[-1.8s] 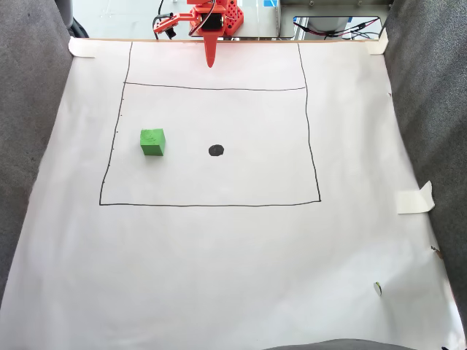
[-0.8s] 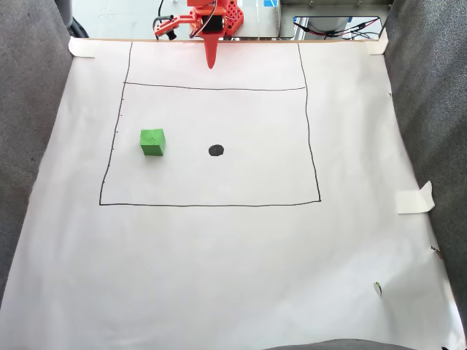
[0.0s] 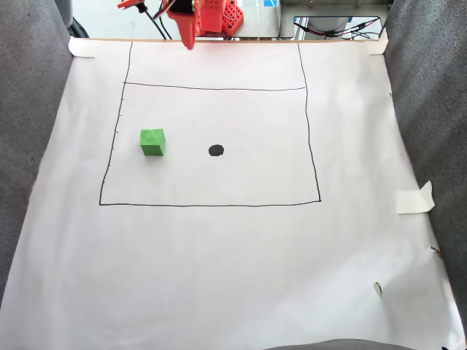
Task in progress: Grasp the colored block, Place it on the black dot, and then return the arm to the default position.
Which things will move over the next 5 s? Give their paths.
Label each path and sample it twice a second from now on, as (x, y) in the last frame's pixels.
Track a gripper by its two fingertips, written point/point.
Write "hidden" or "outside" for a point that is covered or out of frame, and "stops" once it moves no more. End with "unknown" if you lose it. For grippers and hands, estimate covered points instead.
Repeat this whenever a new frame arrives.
green cube: (153, 142) (153, 142) (153, 142) (153, 142) (153, 142) (153, 142) (153, 142) (153, 142) (153, 141) (153, 139) (153, 131)
gripper: (191, 48)/(191, 48) (164, 63)/(164, 64) (152, 82)/(152, 82) (146, 113)/(146, 113) (152, 129)/(152, 129) (150, 127)/(149, 127) (154, 121)/(141, 143) (160, 121)/(148, 146) (161, 123)/(150, 148) (161, 127)/(154, 142) (159, 126)/(155, 134)

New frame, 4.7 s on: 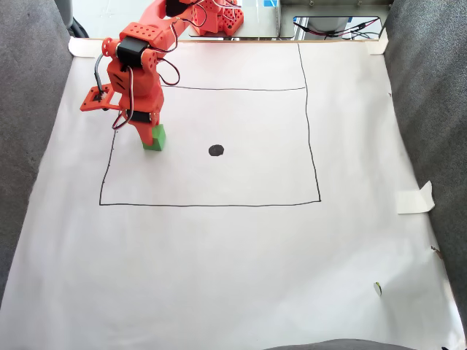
green cube: (153, 137) (153, 126) (198, 119) (205, 129) (212, 139) (213, 142) (215, 145) stops
gripper: (161, 127)/(157, 135) (157, 124)/(152, 131) (199, 115)/(196, 123) (212, 116)/(210, 124) (213, 133)/(211, 141) (214, 138)/(212, 145) (217, 141)/(215, 149) (216, 143)/(214, 150) (215, 141)/(212, 154) (216, 136)/(210, 168) (200, 116)/(188, 144)

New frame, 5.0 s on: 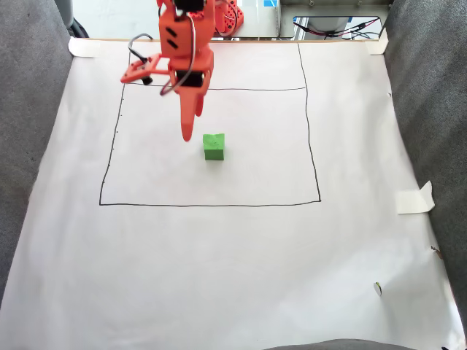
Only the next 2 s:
gripper: (200, 116)/(188, 144) (185, 85)/(176, 93) (197, 68)/(194, 68) (207, 70)/(207, 70) (212, 71)/(212, 71)

